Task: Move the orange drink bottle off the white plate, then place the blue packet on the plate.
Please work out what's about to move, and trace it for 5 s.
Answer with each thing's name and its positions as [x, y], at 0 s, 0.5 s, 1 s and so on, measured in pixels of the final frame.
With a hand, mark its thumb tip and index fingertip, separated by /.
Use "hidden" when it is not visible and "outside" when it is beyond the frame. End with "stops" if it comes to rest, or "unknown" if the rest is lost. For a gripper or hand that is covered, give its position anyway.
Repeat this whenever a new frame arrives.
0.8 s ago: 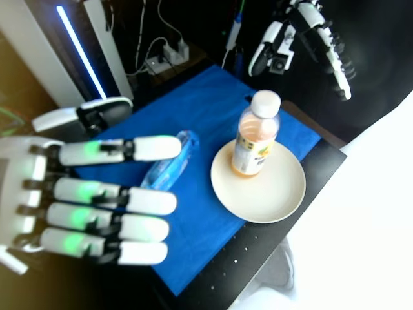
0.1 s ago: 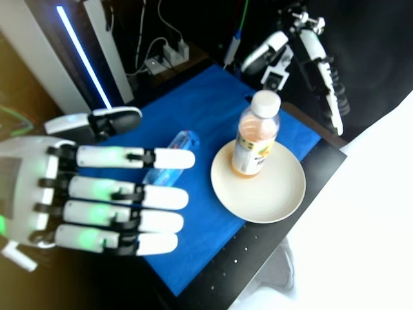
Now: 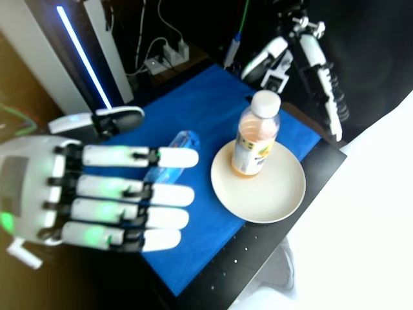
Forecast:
orange drink bottle: [256, 135] [256, 135] [256, 135] [253, 135] [252, 125] [253, 110] [247, 90] [226, 75] [213, 80] [213, 88] [214, 94]
left robot hand: [142, 114]/[196, 158] [143, 113]/[198, 155] [144, 112]/[198, 154] [144, 110]/[198, 153] [144, 109]/[198, 151] [145, 109]/[198, 150] [145, 109]/[198, 149] [145, 109]/[197, 150] [146, 109]/[198, 146] [146, 107]/[198, 138] [146, 105]/[197, 128]
right robot hand: [244, 78]/[339, 139] [233, 94]/[326, 156] [220, 100]/[313, 170] [217, 117]/[284, 176] [219, 121]/[261, 163] [218, 110]/[249, 140] [210, 91]/[232, 112] [194, 73]/[209, 92] [184, 74]/[198, 100] [185, 77]/[205, 114] [185, 72]/[218, 118]

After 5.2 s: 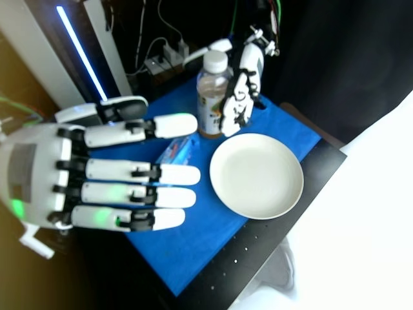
blue packet: [170, 165] [170, 165] [170, 165] [170, 165] [170, 165] [176, 161] [190, 150] [205, 139] [220, 150] [241, 157] [256, 148]
left robot hand: [146, 103]/[195, 123] [146, 108]/[201, 132] [145, 118]/[209, 134] [146, 120]/[220, 136] [149, 138]/[214, 157] [159, 145]/[204, 160] [176, 135]/[213, 145] [193, 125]/[221, 131] [208, 136]/[236, 138] [231, 139]/[258, 139] [250, 129]/[278, 126]
right robot hand: [185, 65]/[226, 114] [189, 26]/[231, 88] [209, 14]/[262, 72] [228, 27]/[294, 75] [236, 31]/[308, 71] [237, 29]/[310, 70] [238, 29]/[311, 69] [239, 28]/[312, 68] [238, 27]/[310, 67] [229, 26]/[300, 66] [226, 27]/[298, 65]

